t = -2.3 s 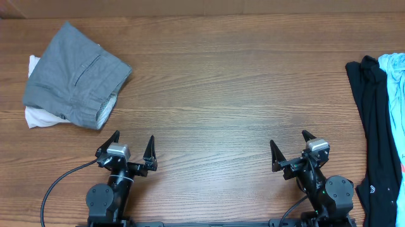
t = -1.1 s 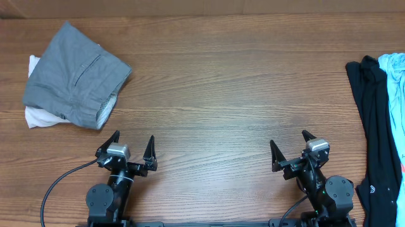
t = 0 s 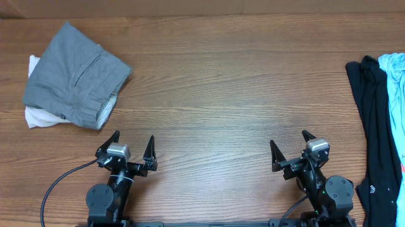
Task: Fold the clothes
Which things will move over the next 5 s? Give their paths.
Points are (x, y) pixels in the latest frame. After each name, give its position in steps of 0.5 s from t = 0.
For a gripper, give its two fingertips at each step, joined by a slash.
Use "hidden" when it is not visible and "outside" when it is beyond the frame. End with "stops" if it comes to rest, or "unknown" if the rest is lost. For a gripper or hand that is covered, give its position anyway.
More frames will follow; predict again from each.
robot's left gripper: (118, 132)/(151, 136) (118, 132)/(151, 136) (118, 132)/(151, 136) (127, 132)/(157, 138) (129, 129)/(161, 143) (120, 110)/(154, 112) (126, 117)/(158, 115) (124, 121)/(157, 118) (119, 122)/(152, 119) stops
robot's right gripper: (272, 142)/(302, 132) (272, 142)/(302, 132) (272, 142)/(302, 132) (262, 149)/(290, 134) (259, 159)/(281, 133) (257, 114)/(279, 109) (309, 81)/(334, 100) (386, 97)/outside (365, 122)/(381, 144) (366, 127)/(379, 145) (369, 135)/(370, 136)

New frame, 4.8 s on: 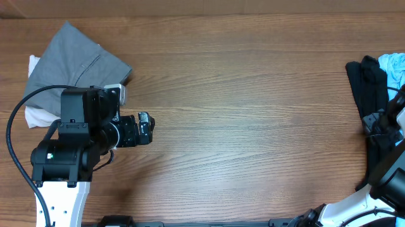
black shirt with small white logo: (378, 139) (378, 139) (378, 137) (373, 129) (354, 120) (308, 103) (263, 85) (264, 86) (264, 86) (270, 84) (283, 78)
robot's right gripper: (371, 137)/(371, 138) (364, 127)/(375, 142) (370, 140)/(370, 141) (373, 101)/(373, 101) (363, 52)/(363, 52) (275, 49)/(283, 54) (293, 63)/(318, 79) (287, 108)/(307, 122) (277, 119)/(296, 137) (282, 128)/(283, 128) (347, 80)/(347, 80)

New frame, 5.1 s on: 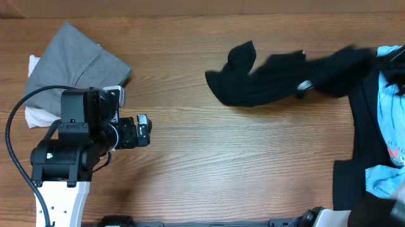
black shirt with small white logo: (286, 77) (316, 74) (293, 85) (269, 96) (251, 105) (251, 105) (251, 105) (250, 103) (240, 92) (266, 70) (307, 50)
robot's left gripper: (114, 127)/(149, 124) (108, 127)/(143, 123) (96, 118)/(134, 114) (110, 118)/(146, 114) (116, 120)/(150, 115) (116, 121)/(150, 117) (116, 120)/(150, 116) (116, 119)/(150, 115) (116, 119)/(150, 115) stops
robot's right gripper: (374, 58)/(374, 58) (334, 27)/(334, 27) (220, 69)/(241, 70) (254, 76)/(279, 83) (222, 114)/(239, 117) (209, 92)/(209, 92) (218, 101)/(243, 106) (223, 104)/(225, 104) (204, 67)/(204, 67) (235, 62)/(235, 62) outside

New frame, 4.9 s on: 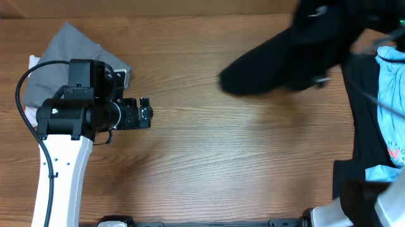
black shirt with small white logo: (296, 53) (304, 60) (240, 98) (240, 98) (240, 98) (242, 96) (236, 78) stops
robot's left gripper: (116, 116)/(150, 112) (116, 116)/(150, 113) (116, 116)/(150, 113) (116, 114)/(150, 111) (116, 112)/(150, 109) (116, 112)/(150, 109) (116, 111)/(150, 109) (116, 113)/(150, 110) (124, 113)/(157, 110) (136, 110)/(168, 111) (148, 116)/(179, 118)
robot's right gripper: outside (235, 47)/(235, 47) (198, 79)/(219, 77) (217, 108)/(230, 109) (207, 115)/(222, 118) (220, 88)/(220, 88) outside (240, 13)/(267, 21) (254, 87)/(278, 95) (262, 105)/(282, 116) (229, 126)/(242, 129)

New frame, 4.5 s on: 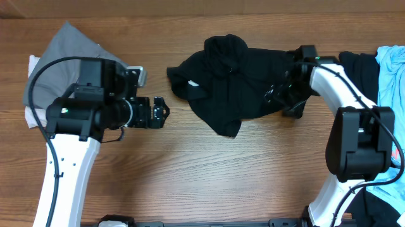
black shirt with small white logo: (237, 81) (237, 81) (237, 81) (237, 81) (237, 81) (233, 74) (227, 85) (227, 85) (226, 84) (224, 83) (215, 89)
robot's left gripper: (136, 110)/(168, 111) (148, 116)/(179, 118) (148, 118)/(179, 119) (147, 116)/(178, 118) (146, 117)/(177, 119) (145, 118)/(176, 120) (146, 115)/(178, 118) (148, 115)/(179, 117) (141, 121)/(173, 123) (113, 126)/(145, 120) (114, 125)/(145, 118)
robot's right gripper: (262, 105)/(282, 116) (229, 126)/(242, 129) (198, 120)/(199, 120) (221, 123)/(239, 124) (218, 134)/(218, 134) (206, 81)/(211, 83) (222, 91)/(240, 95) (219, 125)/(230, 127) (208, 126)/(214, 127) (177, 94)/(177, 94) (177, 92)/(177, 92)

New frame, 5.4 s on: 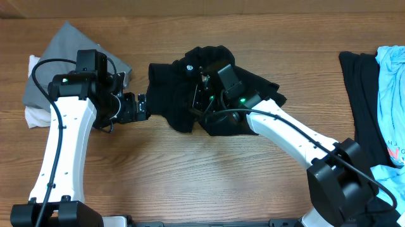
black shirt with small white logo: (211, 93) (211, 93) (211, 93) (213, 95) (229, 96) (259, 95) (260, 96) (261, 91) (232, 103) (229, 108) (228, 107)
robot's left gripper: (117, 121)/(148, 114) (121, 121)/(152, 115) (121, 118)/(152, 113) (121, 118)/(152, 113) (122, 119)/(152, 114) (122, 119)/(152, 113) (122, 118)/(152, 113) (122, 122)/(153, 117) (109, 101)/(143, 96) (133, 104)/(166, 105) (144, 125)/(174, 125)
robot's right gripper: (183, 103)/(184, 103) (207, 105)/(221, 108) (272, 113)/(280, 118) (245, 124)/(248, 127) (295, 94)/(295, 94) (316, 80)/(339, 91) (270, 133)/(290, 144) (220, 122)/(220, 122) (161, 125)/(178, 130) (232, 123)/(254, 136) (263, 147)/(279, 160)

